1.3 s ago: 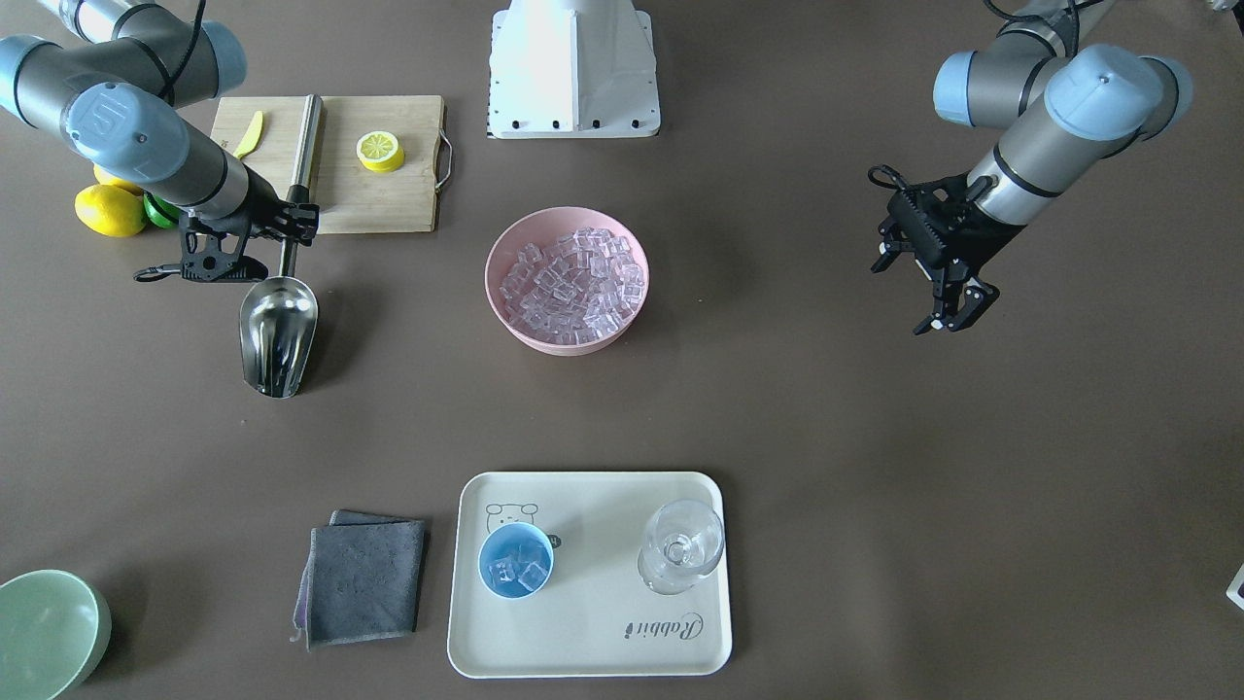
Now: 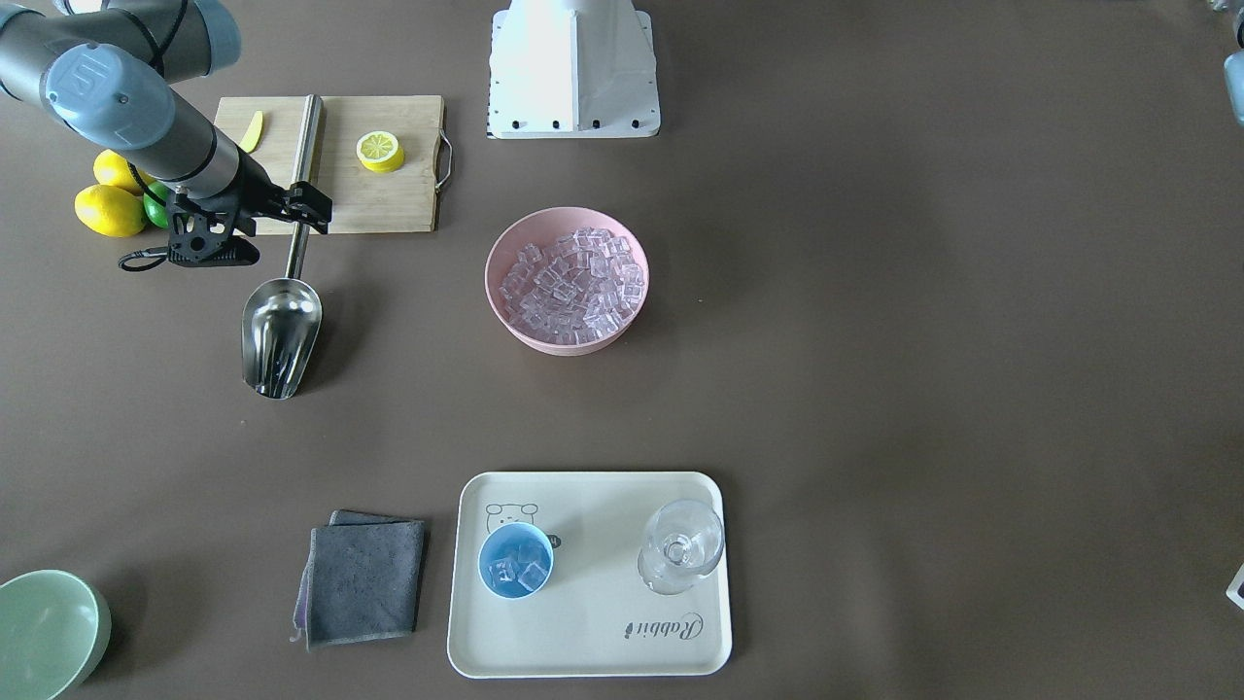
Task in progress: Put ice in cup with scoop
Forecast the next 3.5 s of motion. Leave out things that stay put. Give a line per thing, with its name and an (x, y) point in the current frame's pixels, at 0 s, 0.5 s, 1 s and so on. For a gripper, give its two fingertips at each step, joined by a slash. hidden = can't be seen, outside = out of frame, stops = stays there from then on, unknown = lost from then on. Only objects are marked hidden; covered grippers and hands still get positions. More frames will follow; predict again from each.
robot's left gripper: outside/(1232, 265) outside outside outside outside outside outside outside
robot's right gripper: (324, 228)/(258, 230) (267, 230)/(191, 239) (104, 248)/(15, 258) outside outside outside stops

